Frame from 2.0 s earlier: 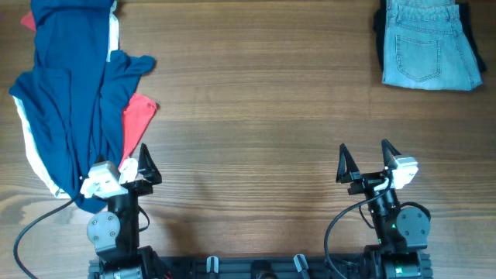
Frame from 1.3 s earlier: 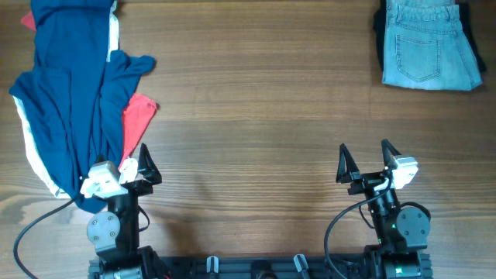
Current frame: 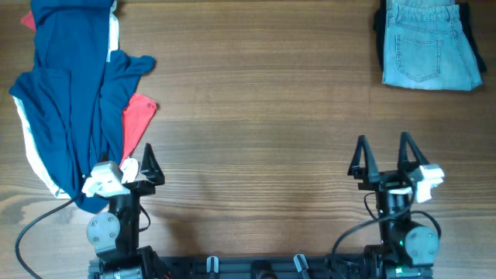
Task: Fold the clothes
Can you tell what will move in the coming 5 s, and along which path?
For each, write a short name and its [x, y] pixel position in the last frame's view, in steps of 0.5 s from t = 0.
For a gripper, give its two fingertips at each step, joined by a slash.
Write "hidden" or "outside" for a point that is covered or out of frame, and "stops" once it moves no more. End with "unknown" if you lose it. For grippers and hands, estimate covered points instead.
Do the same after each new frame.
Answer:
blue shirt: [74, 95] [74, 95] [74, 95] [74, 95] [74, 95] [74, 95] [74, 95] [74, 95] [74, 95] [74, 95] [103, 71]
robot's left gripper: [106, 151]/[146, 145] [114, 149]/[154, 146] [109, 141]/[150, 135] [100, 119]/[140, 103] [110, 114]/[145, 98] [84, 105]/[120, 88] [98, 115]/[118, 105] [103, 117]/[117, 109] [105, 120]/[113, 116] [109, 120]/[109, 120] [96, 70]/[96, 70]
robot's right gripper: [363, 137]/[402, 132] [362, 132]/[400, 128] [346, 94]/[389, 83] [323, 35]/[360, 22] [315, 30]/[348, 21] [304, 50]/[333, 47] [302, 56]/[330, 54] stops

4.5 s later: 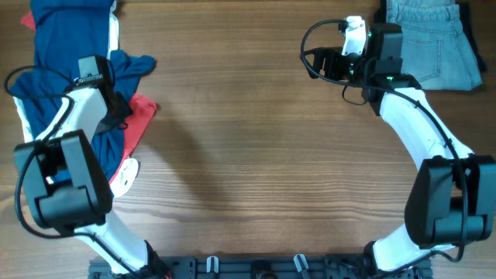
blue shirt: [74, 95] [103, 71] [148, 54] [206, 50] [228, 53] [226, 62] [229, 67] [229, 67] [229, 66] stops
robot's left gripper: [109, 120]/[109, 120] [96, 70]/[96, 70] outside outside outside [300, 46]/[328, 46] [170, 46]/[209, 32] [141, 77]/[178, 61] stops
robot's right gripper: [303, 56]/[332, 53] [303, 55]/[331, 54] [311, 54]/[334, 57] [345, 46]/[365, 50] [351, 39]/[374, 42] [372, 36]/[395, 43] [338, 59]/[361, 65] [317, 93]/[345, 103] [322, 91]/[330, 93] [358, 6]/[358, 7] [347, 32]/[358, 34]

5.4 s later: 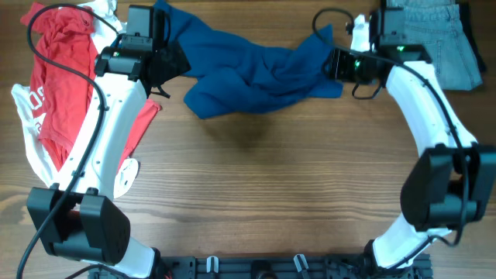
blue shirt: [229, 62] [229, 62] [235, 59] [246, 54] [250, 53] [251, 55] [251, 55] [251, 55] [251, 55] [252, 57] [254, 65]
robot's left gripper: [138, 76]/[175, 60] [138, 76]/[175, 60] [138, 76]/[175, 60] [138, 77]/[175, 61] [137, 77]/[175, 61] [106, 81]/[141, 59] [91, 86]/[124, 61] [91, 86]/[125, 61] [93, 85]/[126, 61] [96, 88]/[130, 64] [97, 91]/[130, 67]
robot's right gripper: [323, 72]/[342, 75] [325, 85]/[343, 84] [332, 80]/[332, 80] [361, 14]/[361, 14] [340, 35]/[368, 36] [246, 72]/[272, 61] [247, 57]/[272, 40] [256, 74]/[275, 56] [272, 69]/[272, 69] [292, 85]/[292, 85] [321, 128]/[321, 128]

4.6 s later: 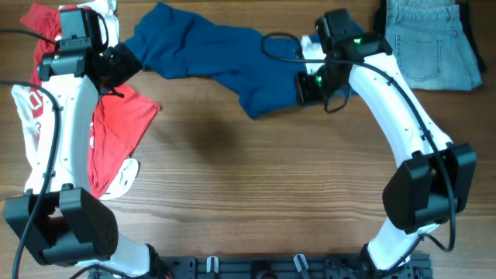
blue shirt: [253, 58] [255, 65] [256, 67] [256, 67] [256, 67] [254, 74] [254, 82] [257, 84] [257, 84] [257, 84] [254, 69]
robot's left gripper: [96, 89]/[130, 65] [97, 91]/[131, 67] [136, 69]/[169, 57] [142, 82]/[165, 65] [149, 70]/[159, 62] [151, 76]/[151, 76] [144, 113]/[144, 113] [152, 72]/[152, 72] [139, 49]/[139, 49] [139, 51]/[139, 51] [138, 53]/[138, 53]
robot's right gripper: [299, 104]/[299, 104] [324, 124]/[326, 125] [299, 85]/[326, 86] [297, 80]/[325, 79] [298, 76]/[324, 75] [298, 71]/[322, 70] [297, 69]/[322, 67] [298, 75]/[322, 75] [308, 107]/[334, 113] [302, 121]/[321, 126] [314, 102]/[314, 102]

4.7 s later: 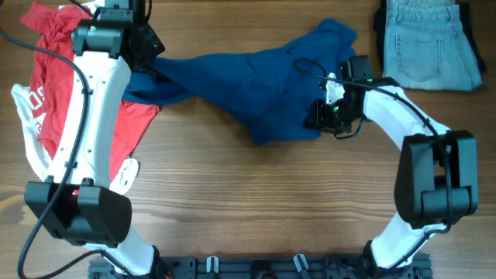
blue shirt: [257, 84] [252, 62] [282, 64] [306, 72] [315, 75] stops
robot's left gripper: [139, 52]/[139, 52] [129, 49]/[129, 49] [66, 23]/[66, 23] [104, 61]/[104, 61] [180, 72]/[200, 66] [217, 79]/[236, 77] [219, 81]/[239, 80] [215, 82]/[236, 81] [218, 84]/[232, 84] [226, 84]/[230, 84] [231, 85]/[231, 85]
robot's right gripper: [305, 125]/[314, 127] [335, 58]/[336, 58] outside outside outside [420, 4]/[421, 4] stops

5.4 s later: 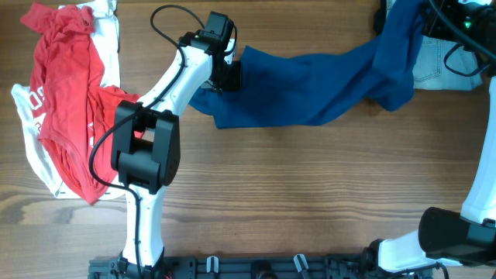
blue shirt: [315, 77] [315, 77] [315, 77] [316, 74] [308, 63] [307, 70] stops
robot's left gripper: [228, 86]/[234, 86] [226, 89]/[236, 89] [232, 91]/[232, 91] [226, 83]/[226, 83] [187, 25]/[187, 25] [180, 45]/[180, 45] [199, 80]/[212, 78] [194, 80]/[214, 78] [201, 82]/[212, 81] [207, 83]/[207, 83] [196, 45]/[196, 45]

